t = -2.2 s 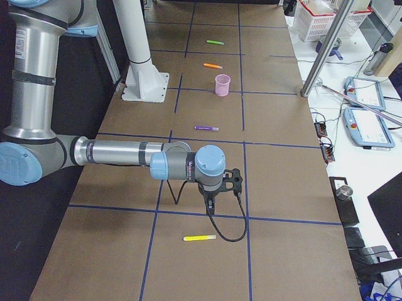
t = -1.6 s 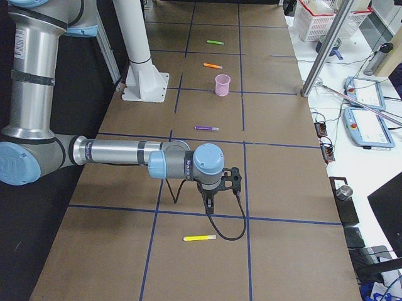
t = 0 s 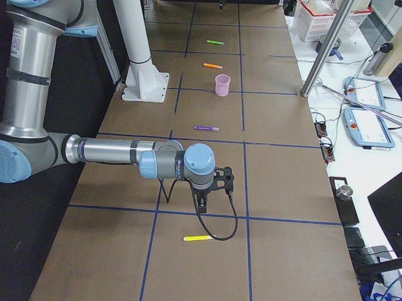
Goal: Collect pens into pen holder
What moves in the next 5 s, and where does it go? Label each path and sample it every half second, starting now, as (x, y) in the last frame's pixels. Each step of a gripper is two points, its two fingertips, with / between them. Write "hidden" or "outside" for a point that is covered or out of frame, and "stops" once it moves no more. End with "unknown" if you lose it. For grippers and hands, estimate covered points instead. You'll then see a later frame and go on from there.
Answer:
green pen: (215, 42) (215, 42) (215, 42) (215, 42) (215, 42) (216, 42) (222, 43) (228, 44) (229, 52) (231, 61) (230, 68)
robot's left gripper: (224, 4)/(221, 8) (222, 22)/(219, 26) (221, 32)/(219, 38) (220, 37)/(217, 42) (219, 40)/(217, 43) (218, 41)/(218, 42) (223, 41)/(222, 41) (232, 43)/(230, 44) (232, 53)/(231, 54) (234, 58)/(232, 60) (234, 65)/(233, 67)

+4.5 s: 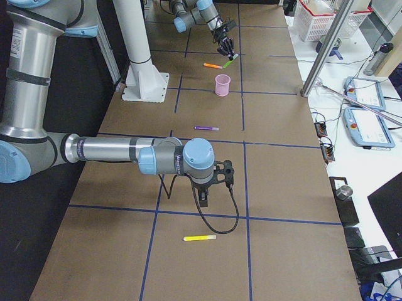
green pen: (231, 61) (230, 68) (227, 74) (224, 80) (222, 85) hidden hidden hidden hidden hidden hidden
robot's left gripper: (234, 58)/(232, 60) (234, 65)/(233, 67) (231, 69)/(230, 71) (231, 69)/(228, 73) (229, 66)/(225, 72) (234, 56)/(231, 62) (233, 49)/(232, 54) (234, 46)/(233, 51) stops
robot's right gripper: (203, 179)/(204, 201) (203, 179)/(204, 201) (203, 179)/(204, 201) (203, 179)/(204, 201) (202, 181)/(203, 203) (206, 193)/(207, 215) (211, 213)/(212, 235) (210, 223)/(207, 242) (207, 224)/(204, 243) (207, 224)/(205, 242) (205, 228)/(204, 244)

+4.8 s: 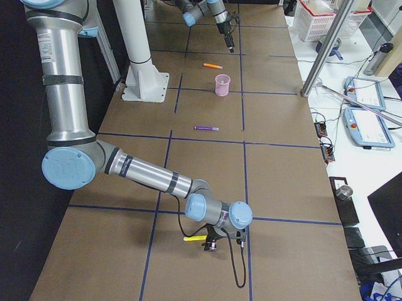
yellow pen: (200, 238) (200, 238) (200, 238) (200, 238) (200, 237) (204, 232) (208, 228) (212, 220) (227, 177) (235, 133) (239, 88)
robot's right gripper: (206, 227)/(204, 244) (205, 229)/(203, 244) (204, 230)/(203, 244) (204, 231)/(202, 244) (203, 233)/(202, 244) (203, 233)/(202, 244) (202, 236)/(202, 240) (216, 217)/(216, 221) (231, 176)/(232, 179) (239, 125)/(240, 128) (240, 85)/(241, 88)

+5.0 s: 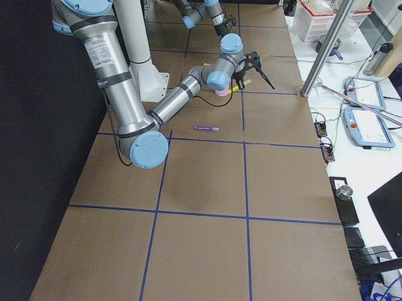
yellow pen: (239, 87) (235, 79) (232, 72) (227, 74) (223, 82) (222, 83) (222, 84) hidden hidden hidden hidden
robot's left gripper: (231, 48)/(230, 52) (231, 51)/(229, 56) (232, 54)/(229, 59) (232, 54)/(229, 59) (231, 54)/(228, 59) (228, 56)/(225, 61) (222, 57)/(218, 62) (220, 57)/(215, 64) (219, 59)/(214, 66) (218, 61)/(214, 67) (218, 63)/(214, 67)
robot's right gripper: (240, 84)/(241, 87) (234, 70)/(235, 72) (233, 66)/(233, 68) (230, 69)/(230, 71) (228, 69)/(229, 73) (228, 65)/(230, 74) (237, 63)/(238, 73) (244, 69)/(244, 81) (243, 72)/(243, 84) stops

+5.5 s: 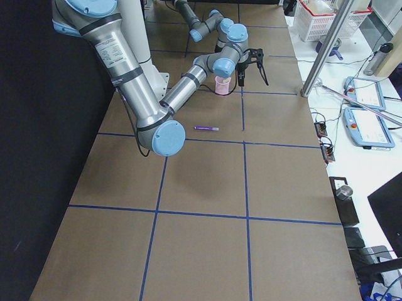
robot's left gripper: (217, 64)/(215, 67) (216, 64)/(215, 65) (223, 58)/(223, 59) (238, 54)/(237, 55) (236, 61)/(236, 62) (233, 64)/(233, 65) (233, 65)/(232, 66) (232, 63)/(231, 65) (235, 56)/(234, 59) (239, 50)/(238, 53) (239, 48)/(238, 51)
robot's right gripper: (243, 72)/(242, 86) (243, 72)/(242, 85) (243, 72)/(243, 86) (243, 78)/(242, 93) (243, 82)/(241, 97) (243, 83)/(240, 98) (243, 84)/(240, 99) (242, 85)/(240, 100) (234, 97)/(231, 111) (224, 112)/(220, 124) (217, 119)/(214, 130)

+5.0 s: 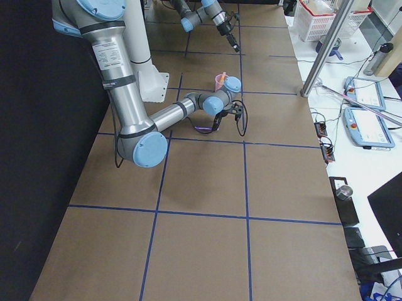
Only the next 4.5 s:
purple pen: (206, 128) (206, 128) (206, 128) (206, 128) (208, 123) (217, 103) (225, 83) (230, 72) (229, 68) (227, 70)
robot's right gripper: (217, 119)/(213, 130) (214, 122)/(211, 131) (212, 123)/(209, 131) (210, 124)/(208, 131) (209, 127)/(209, 129) (215, 110)/(215, 113) (227, 83)/(227, 85) (233, 70)/(233, 72) (231, 67)/(231, 69) (229, 69)/(229, 71)

